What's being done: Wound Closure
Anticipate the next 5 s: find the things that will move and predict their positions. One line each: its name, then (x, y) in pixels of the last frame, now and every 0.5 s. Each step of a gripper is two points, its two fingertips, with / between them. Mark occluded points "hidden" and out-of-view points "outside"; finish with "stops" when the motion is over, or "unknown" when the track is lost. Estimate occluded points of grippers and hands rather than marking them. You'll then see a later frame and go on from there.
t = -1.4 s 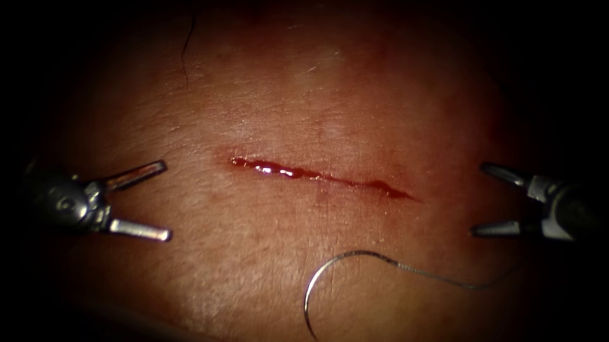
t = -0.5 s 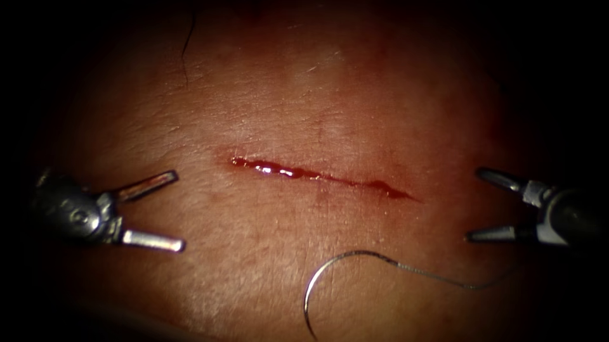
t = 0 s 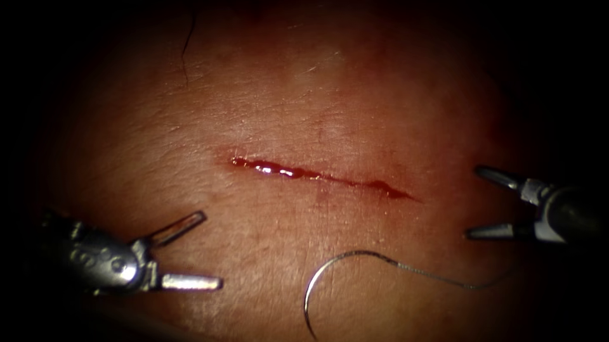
curved suture needle: (335, 277) (335, 277) (336, 277) (341, 281) (348, 288) (346, 294) (344, 300) (333, 259) (321, 224) (313, 205) (315, 211)
blue-green suture thread: (461, 283) (461, 283) (461, 284) (461, 291) (455, 305) (437, 316) (420, 328) (439, 318) (450, 283) (452, 254) (450, 266)
left gripper: (205, 216)/(222, 284) (246, 239)/(271, 299) (288, 262)/(320, 313) (307, 274)/(343, 319) (302, 274)/(333, 313) (313, 281)/(332, 306) (324, 288)/(332, 299) (310, 249)/(318, 261) (290, 216)/(299, 227) (275, 201)/(284, 212) (279, 210)/(288, 221)
right gripper: (475, 170)/(465, 234) (470, 173)/(460, 236) (465, 175)/(454, 239) (461, 177)/(450, 241) (459, 179)/(449, 243) (457, 180)/(447, 244) (456, 181)/(446, 245) (437, 206)/(429, 273) (408, 233)/(399, 298) (386, 244)/(375, 306) (387, 227)/(374, 287)

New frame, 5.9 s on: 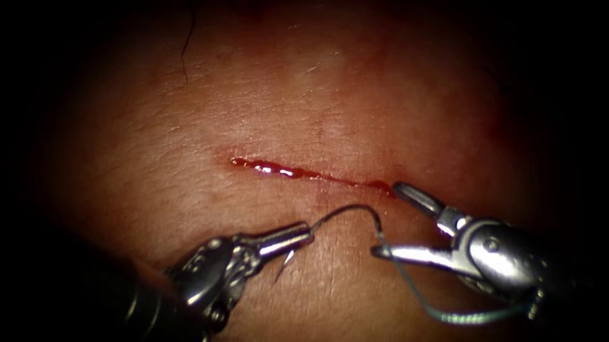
curved suture needle: (329, 228) (351, 247) (361, 252) (364, 253) (372, 249) (390, 237) (416, 222) (422, 219) (422, 219) (389, 217) (334, 212)
blue-green suture thread: (443, 314) (429, 305) (449, 310) (460, 307) (480, 304) (510, 292) (534, 245) (538, 228) (538, 229) (503, 226) (446, 221)
left gripper: (307, 226)/(312, 237) (332, 243)/(337, 256) (343, 250)/(346, 261) (320, 224)/(332, 262) (289, 206)/(303, 267) (251, 194)/(261, 271) (217, 187)/(218, 258) (199, 187)/(198, 253) (200, 188)/(199, 252) (212, 186)/(215, 251) (233, 180)/(239, 252)
right gripper: (393, 187)/(372, 251) (390, 188)/(367, 254) (378, 216)/(371, 236) (384, 216)/(377, 236) (392, 211)/(386, 232) (406, 198)/(401, 218) (426, 181)/(423, 202) (428, 178)/(428, 198) (428, 178)/(428, 199) (391, 175)/(390, 196) (329, 169)/(328, 189)

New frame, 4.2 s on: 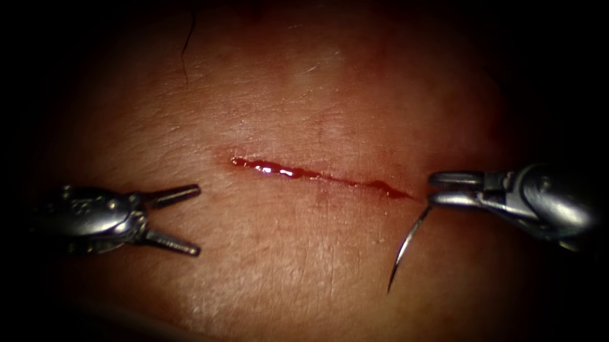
curved suture needle: (422, 219) (367, 215) (312, 210) (284, 214) (280, 219) (277, 227) (279, 227) (279, 220) (284, 213) (297, 198) (300, 166)
blue-green suture thread: (538, 229) (481, 224) (423, 219) (401, 224) (398, 232) (405, 243) (412, 246) (404, 236) (402, 232) (404, 246) (391, 247)
left gripper: (200, 189)/(200, 251) (221, 183)/(224, 252) (241, 178)/(249, 253) (282, 177)/(297, 247) (293, 197)/(302, 239) (297, 216)/(300, 226) (300, 214)/(303, 225) (300, 209)/(303, 220) (290, 198)/(295, 226) (264, 169)/(272, 240) (220, 160)/(234, 248)
right gripper: (428, 179)/(427, 199) (366, 173)/(365, 193) (304, 166)/(304, 187) (270, 169)/(274, 189) (266, 174)/(270, 195) (262, 174)/(266, 205) (265, 162)/(269, 214) (272, 153)/(272, 208) (276, 146)/(270, 180) (287, 138)/(282, 162) (286, 114)/(283, 133)

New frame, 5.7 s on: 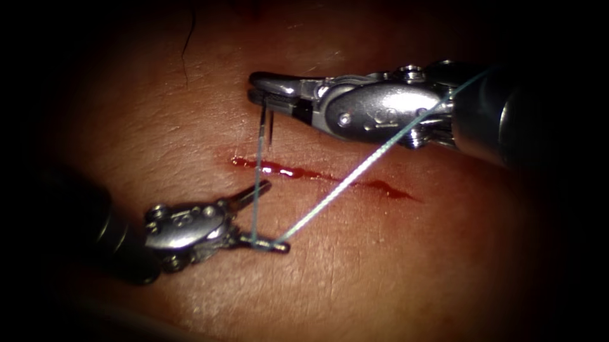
curved suture needle: (267, 115) (262, 111) (260, 120) (257, 120) (253, 121) (247, 122) (249, 123) (252, 125) (250, 130) (245, 146) (255, 174)
blue-green suture thread: (347, 181) (340, 175) (338, 179) (336, 176) (331, 179) (325, 181) (326, 180) (326, 183) (323, 192) (327, 215) (350, 245)
left gripper: (270, 184)/(289, 248) (276, 203)/(290, 254) (277, 206)/(288, 253) (276, 207)/(287, 253) (275, 207)/(286, 251) (275, 206)/(285, 249) (274, 206)/(283, 248) (273, 206)/(281, 247) (271, 206)/(278, 245) (267, 205)/(273, 242) (263, 205)/(269, 240)
right gripper: (249, 79)/(248, 95) (244, 74)/(243, 91) (241, 83)/(240, 99) (239, 85)/(239, 100) (234, 88)/(234, 103) (227, 91)/(228, 106) (229, 91)/(230, 106) (232, 93)/(233, 108) (230, 103)/(231, 116) (225, 136)/(228, 146) (236, 180)/(238, 189)

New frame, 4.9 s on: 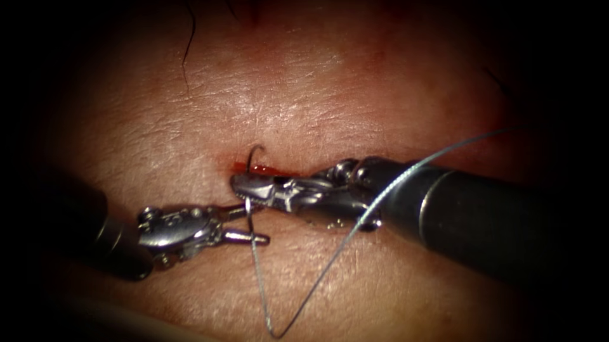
curved suture needle: (251, 173) (263, 175) (266, 158) (265, 134) (260, 124) (259, 122) (261, 117) (275, 110) (275, 107) (272, 107) (269, 112)
blue-green suture thread: (346, 243) (360, 261) (357, 236) (336, 158) (320, 120) (312, 107) (277, 87) (342, 90) (340, 78) (309, 54) (283, 36)
left gripper: (264, 205)/(269, 240) (262, 205)/(268, 240) (261, 205)/(268, 238) (262, 203)/(268, 234) (264, 197)/(269, 226) (272, 198)/(278, 225) stops
right gripper: (231, 181)/(233, 189) (248, 165)/(248, 177) (254, 129)/(250, 147) (251, 105)/(246, 124) (245, 96)/(239, 114) (245, 94)/(239, 112) (250, 85)/(244, 102) (267, 78)/(261, 93) (269, 78)/(263, 90) (267, 84)/(263, 93) (265, 93)/(262, 100)

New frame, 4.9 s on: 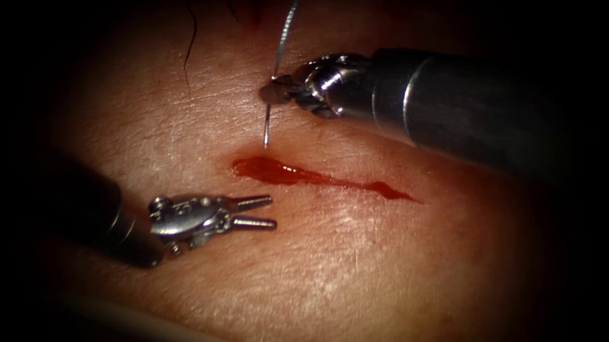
curved suture needle: (269, 107) (267, 132) (265, 156) (264, 181) (264, 176) (264, 174) stops
blue-green suture thread: (285, 34) (278, 43) (272, 52) (265, 61) (226, 73) (203, 81) (203, 80) (202, 79) (200, 78) (201, 73) (204, 66)
left gripper: (271, 199)/(276, 225) (270, 202)/(274, 227) (269, 205)/(273, 228) (267, 207)/(271, 230) (269, 204)/(271, 226) (269, 201)/(271, 223) (269, 201)/(271, 223) (269, 201)/(270, 223) (268, 200)/(269, 222) (264, 199)/(265, 221) (258, 199)/(261, 220)
right gripper: (265, 89)/(263, 96) (263, 109)/(260, 116) (260, 128)/(257, 136) (257, 147)/(254, 156) (278, 138)/(270, 169) (293, 127)/(281, 174) (265, 114)/(264, 165) (250, 124)/(259, 170) (237, 119)/(242, 152) (230, 120)/(232, 141) (231, 125)/(232, 141)

